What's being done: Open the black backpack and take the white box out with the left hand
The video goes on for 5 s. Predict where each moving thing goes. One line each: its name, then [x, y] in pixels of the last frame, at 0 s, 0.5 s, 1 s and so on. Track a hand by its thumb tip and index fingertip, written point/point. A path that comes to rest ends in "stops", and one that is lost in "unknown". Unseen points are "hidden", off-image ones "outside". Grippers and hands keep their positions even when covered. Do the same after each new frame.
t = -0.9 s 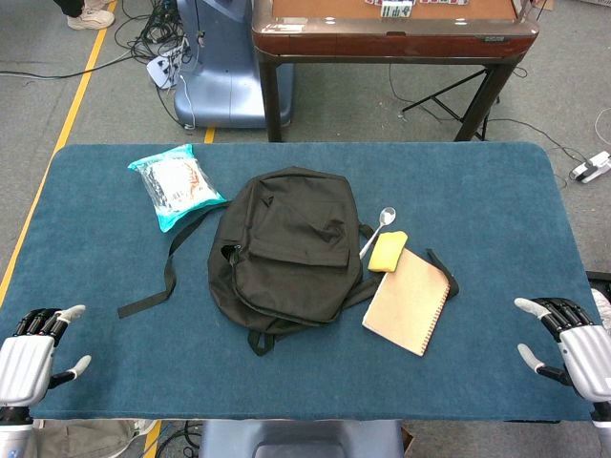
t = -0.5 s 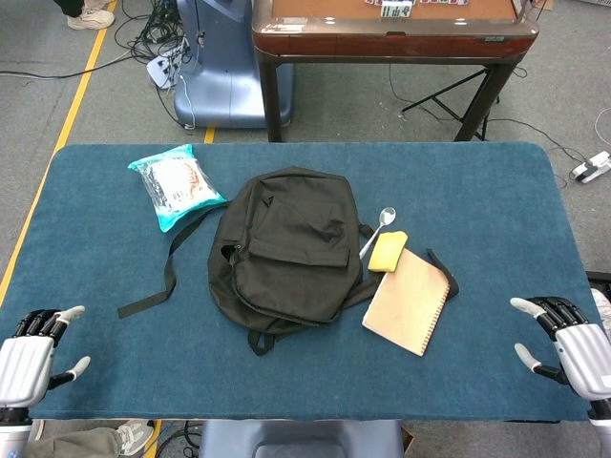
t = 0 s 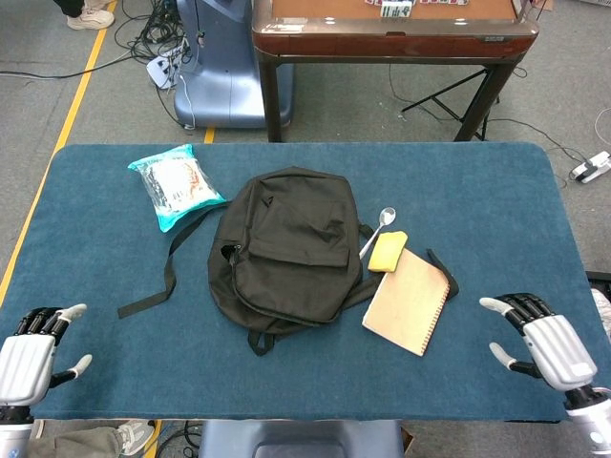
left robot hand: [90, 357]/[85, 306] [89, 357]/[84, 306] [87, 358]/[81, 307] [85, 359]/[79, 308] [87, 359]/[83, 308] [92, 356]/[89, 306] [102, 342]/[102, 292] [165, 330]/[177, 285] [230, 317]/[254, 281] [262, 299]/[289, 269] [261, 283]/[285, 256]
right robot hand: [492, 344]/[480, 301] [413, 341]/[391, 285] [341, 334]/[316, 274] [308, 331]/[282, 274] [309, 316]/[287, 259] [310, 302]/[291, 260] [304, 283]/[297, 268] [318, 246]/[315, 237] [333, 218]/[331, 209] [338, 214]/[336, 205] [340, 211]/[338, 202]

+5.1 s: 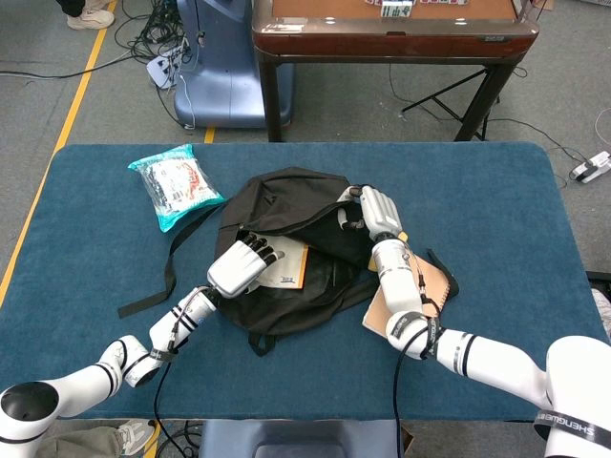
flat white box with yellow edge: [276, 254] [276, 254] [276, 254] [276, 251] [279, 247] [278, 249] [260, 254] [215, 249] [162, 223] [181, 245] [204, 269]
left robot hand: [261, 281]/[284, 254] [258, 280]/[278, 257] [258, 275]/[272, 256] [259, 267]/[270, 250] [263, 265]/[273, 253] [260, 268]/[268, 256] [231, 265]/[237, 256] [172, 252]/[179, 245] [132, 239]/[136, 230] [165, 256]/[167, 240] [179, 285]/[173, 237]
right robot hand: [340, 210]/[338, 201] [344, 207]/[342, 198] [345, 210]/[343, 200] [345, 210]/[344, 200] [348, 208]/[346, 199] [352, 212]/[349, 201] [349, 219]/[346, 208] [342, 237]/[339, 219] [340, 281]/[333, 226] [384, 292]/[377, 231] [424, 285]/[422, 226]

